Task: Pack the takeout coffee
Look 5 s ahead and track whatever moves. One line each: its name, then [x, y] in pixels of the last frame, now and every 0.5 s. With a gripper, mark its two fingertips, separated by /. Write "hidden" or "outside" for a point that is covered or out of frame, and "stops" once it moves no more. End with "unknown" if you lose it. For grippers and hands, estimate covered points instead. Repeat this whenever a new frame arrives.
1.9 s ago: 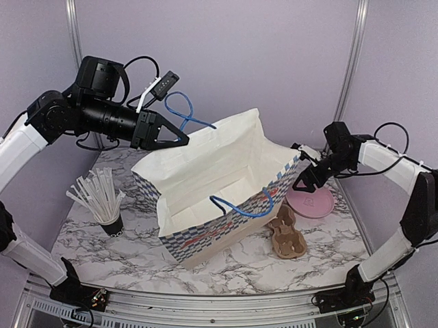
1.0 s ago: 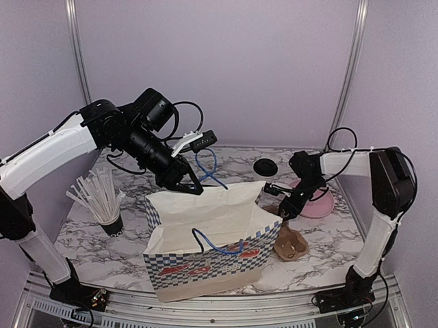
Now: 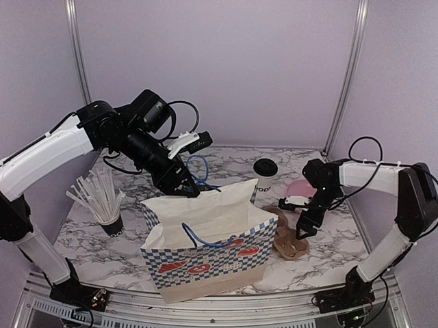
brown cardboard cup carrier: [286, 234] [292, 229] [292, 229] [292, 229] [292, 229] [292, 229] [292, 229] [292, 229] [292, 229] [290, 220] [277, 154]
robot's left gripper: [191, 184]/[197, 195] [192, 185]/[198, 196] [193, 187]/[198, 196] [191, 191]/[197, 200] [191, 192]/[196, 201] [191, 193]/[196, 201] [193, 191]/[197, 198] [192, 190]/[197, 199] [192, 190]/[197, 199] [192, 191]/[197, 200] [203, 188]/[207, 194]
robot's right gripper: [298, 237]/[304, 222] [300, 215]/[306, 203] [286, 227]/[287, 218] [284, 228]/[285, 218] [284, 234]/[286, 224] [284, 232]/[286, 225] [282, 215]/[284, 208] [286, 231]/[288, 223] [283, 231]/[285, 224] [284, 230]/[285, 224] [281, 151]/[282, 145]

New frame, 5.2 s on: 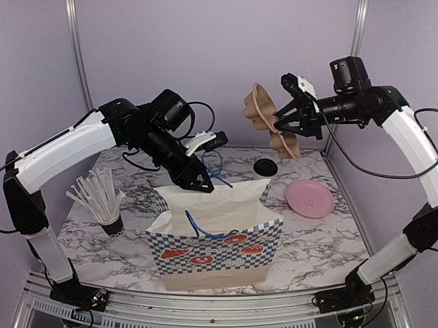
checkered paper bag: [214, 235] [215, 235] [216, 236] [218, 236] [221, 234] [222, 230] stops
brown cardboard cup carrier: [271, 122] [240, 151] [226, 182] [215, 211] [217, 227] hidden hidden hidden hidden hidden hidden
robot's left gripper: [207, 185]/[211, 191] [201, 169]/[212, 181] [151, 127]/[173, 140] [134, 121]/[159, 129] [135, 125]/[160, 133] [136, 129]/[161, 138] [149, 138]/[168, 148] [183, 163]/[195, 178] [202, 177]/[209, 186] [200, 189]/[201, 190] [196, 191]/[196, 191]
robot's right gripper: [274, 126]/[274, 119] [242, 163]/[237, 154] [216, 190]/[213, 182] [217, 215]/[215, 207] [224, 233]/[222, 226] [230, 251]/[228, 243] [228, 252]/[222, 233] [230, 194]/[222, 167] [273, 120]/[279, 106] [265, 157]/[274, 144] [264, 166]/[273, 153]

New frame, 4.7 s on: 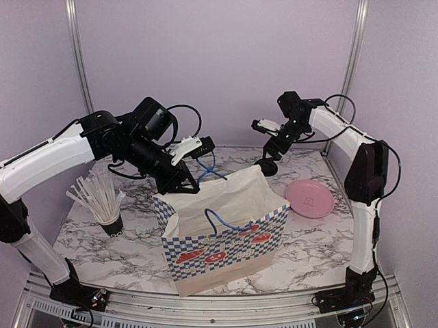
white coffee cup with black lid: [264, 179] [264, 179] [264, 179] [265, 180] [271, 167] [277, 161] [284, 158] [285, 158] [285, 158] [285, 160] [275, 139]
robot's left gripper: [197, 191]/[197, 191] [195, 191]/[196, 191] [195, 191]/[196, 191] [195, 190]/[195, 191] [197, 188]/[198, 188] [201, 187]/[202, 188] [194, 186]/[194, 187] [191, 188]/[191, 189] [191, 189]/[192, 190] [186, 186]/[192, 197] [174, 148]/[187, 166]
robot's right gripper: [265, 160]/[274, 147] [263, 170]/[272, 157] [262, 171]/[270, 161] [262, 175]/[269, 163] [273, 157]/[278, 146] [273, 150]/[281, 138] [275, 145]/[289, 135] [278, 147]/[294, 138] [280, 151]/[295, 145] [283, 153]/[294, 149] [279, 134]/[289, 131]

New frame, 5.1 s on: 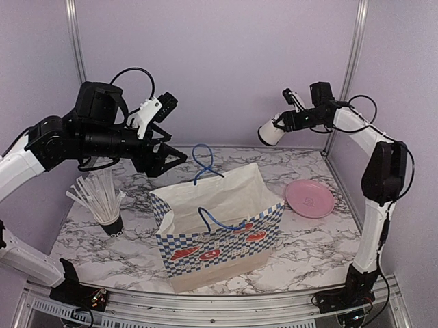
white coffee cup with black lid: [272, 132] [259, 97] [254, 107] [254, 106] [252, 106] [220, 91] [175, 105] [161, 158] [180, 185] [197, 194] [210, 207]
robot's left gripper: [170, 138]/[185, 159] [170, 104]/[195, 117] [202, 103]/[222, 115] [222, 111]/[241, 128] [227, 110]/[244, 125] [206, 104]/[224, 118] [124, 102]/[137, 108] [130, 159]/[139, 171] [149, 177]/[157, 190] [174, 182]/[187, 197] [191, 195]/[207, 215]
robot's right gripper: [274, 125]/[285, 123] [273, 93]/[271, 92] [277, 101]/[264, 98] [277, 99]/[264, 97] [275, 99]/[262, 97] [272, 106]/[257, 101] [227, 141]/[225, 122] [222, 180]/[216, 161] [229, 177]/[222, 159] [225, 174]/[225, 174] [232, 178]/[232, 177]

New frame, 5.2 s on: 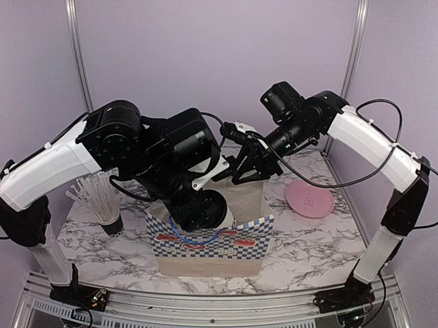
checkered paper bag: [209, 228] [210, 235] [211, 245] [211, 248] [211, 267] [212, 258] [212, 257] [211, 263] [210, 271] [204, 271] [201, 267]
brown cardboard cup carrier: hidden [224, 252] [226, 255] [226, 256] [227, 259] [227, 260] [227, 260] [226, 260] [224, 263] [221, 267] [220, 269]
white coffee cup with black lid: [215, 211] hidden hidden hidden [216, 270] hidden hidden hidden hidden [205, 256] hidden
robot's left gripper: [194, 201]/[211, 224] [198, 239]/[216, 268] [194, 241]/[212, 269] [198, 250]/[216, 278] [199, 260]/[213, 288] [207, 246]/[220, 276] [214, 251]/[222, 281] [222, 256]/[223, 287] [217, 251]/[218, 282] [216, 248]/[215, 278] [195, 241]/[195, 271]
robot's right gripper: [233, 182]/[231, 175] [242, 138]/[242, 130] [225, 194]/[225, 187] [220, 208]/[219, 198] [221, 218]/[221, 208] [223, 225]/[223, 216] [222, 213]/[223, 201] [233, 219]/[235, 211] [234, 232]/[233, 225] [230, 234]/[229, 228] [230, 235]/[229, 228]

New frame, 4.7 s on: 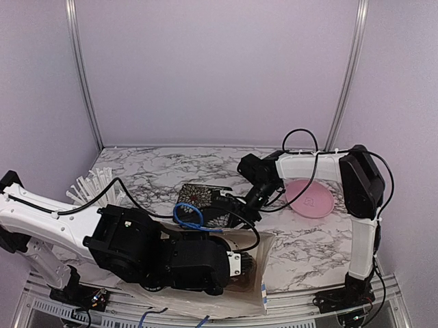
checkered paper bag: [201, 269] [202, 266] [201, 265] [197, 268] [193, 270] [193, 271] [192, 273] [193, 272] [205, 255] [214, 241] [216, 235]
brown cardboard cup carrier: [220, 269] [220, 269] [219, 270] [215, 269] [211, 267] [204, 265] [212, 270] [213, 271] [218, 268] [222, 264] hidden
white coffee cup with black lid: [205, 256] hidden hidden hidden [177, 260] [174, 259] [179, 261] [181, 263] [189, 263] [197, 258] hidden
robot's left gripper: [207, 242]/[208, 272] [187, 243]/[187, 273] [176, 249]/[174, 277] [173, 250]/[170, 278] [173, 250]/[169, 278] [173, 248]/[167, 274] [175, 250]/[170, 277] [177, 251]/[172, 277] [186, 248]/[185, 275] [190, 242]/[197, 267] [199, 228]/[211, 261]
robot's right gripper: [230, 235]/[229, 228] [229, 234]/[228, 228] [224, 232]/[222, 225] [219, 220]/[213, 209] [215, 238]/[204, 225] [210, 239]/[198, 224] [213, 227]/[202, 213] [220, 220]/[210, 206] [237, 200]/[230, 190] [251, 195]/[245, 186] [252, 195]/[245, 186]

